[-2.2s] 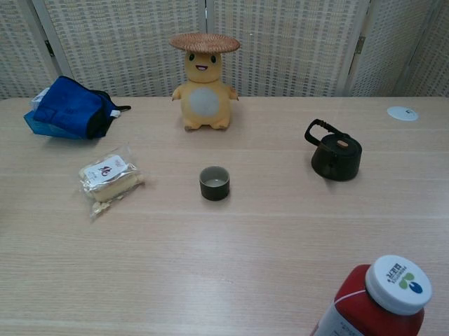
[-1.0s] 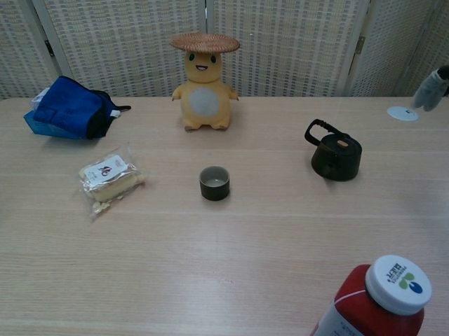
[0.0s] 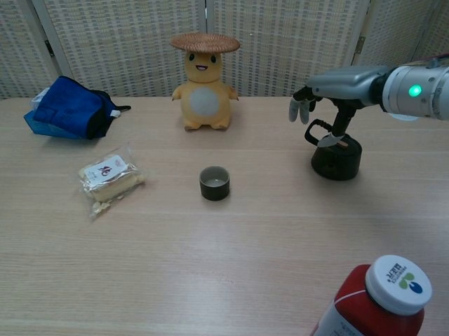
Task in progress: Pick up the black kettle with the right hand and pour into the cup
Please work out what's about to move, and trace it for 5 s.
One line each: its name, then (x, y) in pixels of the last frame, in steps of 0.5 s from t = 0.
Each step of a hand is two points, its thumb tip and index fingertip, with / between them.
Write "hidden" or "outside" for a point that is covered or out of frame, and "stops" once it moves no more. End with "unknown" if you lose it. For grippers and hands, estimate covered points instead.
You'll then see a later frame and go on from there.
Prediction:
black kettle: (335, 154) (335, 154) (337, 155) (340, 155) (343, 156) (346, 158) (346, 158) (346, 158) (343, 159) (323, 160) (316, 160)
right robot hand: (319, 145)/(304, 123) (307, 149)/(295, 130) (309, 150)/(302, 134) (315, 149)/(312, 134) (338, 141)/(337, 127) (382, 139)/(378, 122) (409, 150)/(387, 123) (422, 160)/(403, 134) (418, 176)/(398, 152) (394, 185)/(374, 161) (392, 177)/(373, 152)

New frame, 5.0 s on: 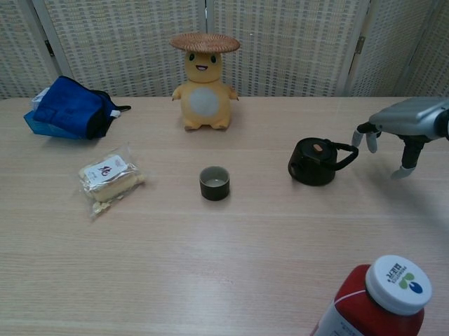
black kettle: (316, 160) (316, 160) (316, 160) (316, 160) (316, 160) (316, 160) (316, 160) (319, 161) (325, 164) (326, 165) (339, 171)
right robot hand: (392, 177)/(373, 152) (381, 158)/(364, 131) (349, 168)/(351, 143) (336, 171)/(340, 148) (328, 175)/(331, 152) (324, 182)/(326, 160) (330, 188)/(331, 164) (340, 197)/(338, 172) (353, 199)/(351, 178) (342, 185)/(351, 161) (326, 170)/(352, 145)

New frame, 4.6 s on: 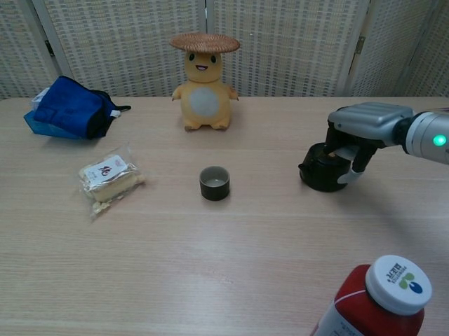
black kettle: (326, 165) (342, 173) (345, 175) (343, 172) (327, 163) (297, 153) (270, 148) (255, 144) (243, 142) (237, 140) (235, 138)
right robot hand: (339, 182)/(351, 158) (323, 167)/(353, 141) (324, 155)/(358, 140) (322, 146)/(356, 136) (306, 140)/(336, 129) (272, 134)/(299, 119) (240, 136)/(263, 120) (223, 138)/(242, 122) (210, 140)/(229, 124) (204, 142)/(221, 126) (202, 144)/(218, 128)

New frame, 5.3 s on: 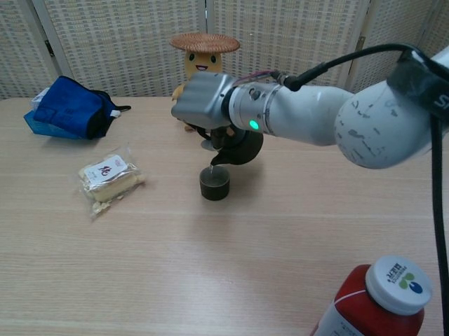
black kettle: (234, 137) (236, 134) (236, 133) (237, 132) (236, 136) (236, 140) (252, 136) (299, 141) (326, 156) (331, 161) (331, 160)
right robot hand: (201, 144)/(217, 128) (203, 142)/(217, 127) (204, 141)/(218, 127) (206, 141)/(219, 127) (203, 143)/(218, 128) (202, 144)/(218, 128) (220, 127)/(239, 110) (273, 121)/(298, 105) (303, 135)/(329, 119) (311, 147)/(337, 126) (318, 160)/(342, 128)

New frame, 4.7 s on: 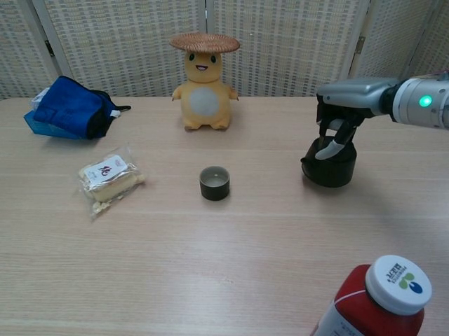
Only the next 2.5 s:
black kettle: (330, 158) (332, 161) (334, 165) stops
right robot hand: (316, 157)/(340, 125) (319, 162)/(342, 131) (322, 167)/(345, 136) (324, 173)/(344, 144) (323, 170)/(336, 147) (328, 151)/(327, 119)

